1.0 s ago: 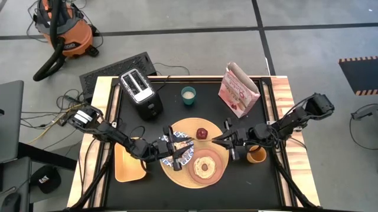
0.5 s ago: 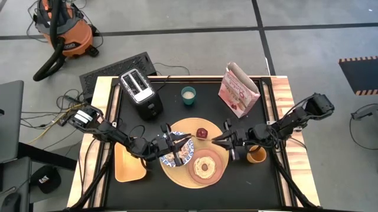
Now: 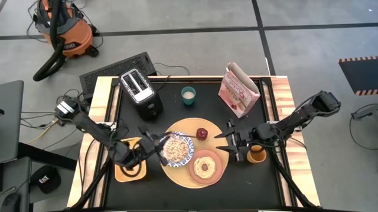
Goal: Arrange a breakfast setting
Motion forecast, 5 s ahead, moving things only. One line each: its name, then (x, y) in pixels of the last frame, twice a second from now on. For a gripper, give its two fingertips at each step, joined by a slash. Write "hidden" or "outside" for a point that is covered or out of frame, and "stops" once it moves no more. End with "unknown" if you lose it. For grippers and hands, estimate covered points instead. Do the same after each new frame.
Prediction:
gold spoon: (181, 135) (169, 150) (162, 152) (155, 154) (149, 154) (149, 153) (151, 152) (153, 150) stops
left gripper: (171, 135)/(170, 133) (165, 144)/(165, 142) (159, 144)/(160, 143) (153, 145)/(156, 144) (150, 145)/(153, 145) (150, 144)/(152, 144) (151, 143)/(154, 143) (152, 142)/(155, 142) (154, 140)/(156, 140) (155, 138)/(156, 137) (156, 136)/(156, 134)
right gripper: (214, 137)/(216, 147) (212, 135)/(213, 145) (212, 135)/(213, 145) (211, 134)/(212, 144) (211, 134)/(212, 144) (211, 134)/(212, 144) (211, 134)/(212, 144) (211, 134)/(212, 144) (215, 133)/(216, 142) (222, 132)/(222, 137) (228, 130)/(228, 133)

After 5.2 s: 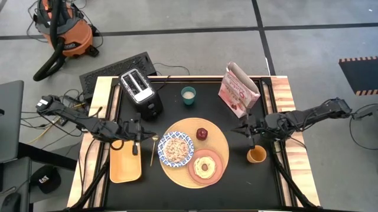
left gripper: (156, 135)/(156, 133) (151, 131)/(151, 130) (146, 127)/(146, 126) (145, 129)/(145, 128) (144, 131)/(144, 129) (144, 134)/(144, 133) (145, 140)/(145, 138) stops

